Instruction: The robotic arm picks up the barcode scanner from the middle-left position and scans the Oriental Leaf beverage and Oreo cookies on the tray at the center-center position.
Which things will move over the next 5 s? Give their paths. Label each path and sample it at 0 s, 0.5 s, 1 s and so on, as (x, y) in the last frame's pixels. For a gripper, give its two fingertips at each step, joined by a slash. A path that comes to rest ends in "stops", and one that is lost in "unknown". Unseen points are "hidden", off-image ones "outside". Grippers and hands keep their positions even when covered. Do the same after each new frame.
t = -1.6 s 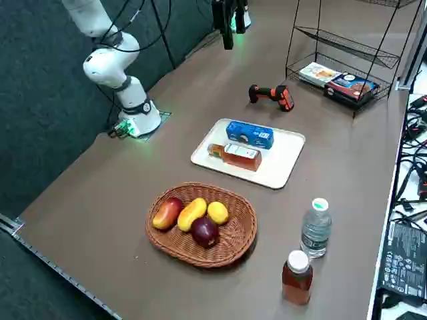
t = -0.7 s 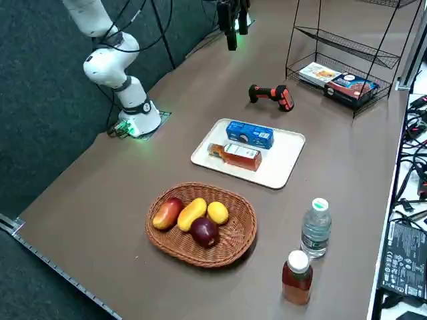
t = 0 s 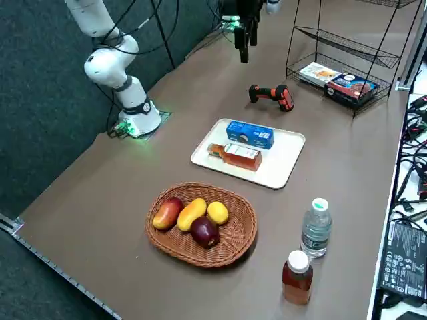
gripper: (245, 63)/(253, 46) (250, 72)/(256, 56) (252, 82)/(257, 67) (255, 86)/(259, 71) (257, 85)/(262, 71) (258, 86)/(263, 72) (258, 86)/(263, 72) (258, 86)/(263, 73) (258, 88)/(263, 74) stops

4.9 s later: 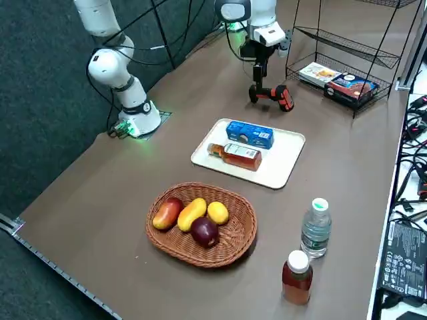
gripper: (259, 90)/(264, 76) (260, 95)/(265, 81) (260, 98)/(265, 84) (260, 100)/(265, 87) (262, 96)/(270, 83) (262, 91)/(270, 79) (262, 95)/(271, 83) (261, 99)/(268, 88) (263, 98)/(267, 93) (268, 95)/(272, 89) (272, 79)/(277, 73)

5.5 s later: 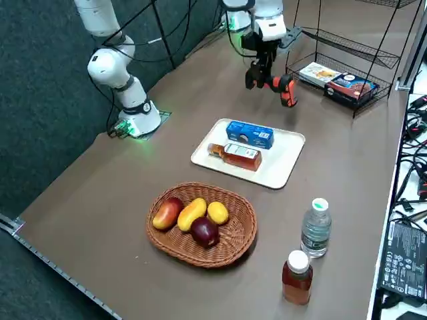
orange and black barcode scanner: (273, 85) (262, 97) (255, 105) (249, 111) (246, 116) (244, 120) (242, 124) (257, 105) (276, 82) (281, 85) (279, 92)
gripper: (261, 87)/(266, 80) (250, 98)/(255, 91) (241, 110)/(246, 103) (239, 111)/(244, 104) (226, 125)/(230, 117) (222, 131)/(227, 122) (227, 130)/(231, 121) (252, 97)/(255, 89) (268, 82)/(271, 76) (273, 87)/(276, 81) (268, 98)/(271, 92)

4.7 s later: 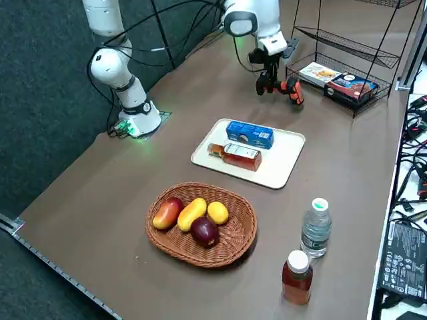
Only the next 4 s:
orange and black barcode scanner: (282, 87) (278, 94) (276, 97) stops
gripper: (271, 91)/(275, 85) (266, 99)/(270, 93) (266, 102)/(269, 96) (265, 103)/(270, 92) (272, 83)/(279, 70) (276, 59)/(284, 45) (259, 41)/(267, 26) (249, 35)/(259, 21) (235, 48)/(247, 33)

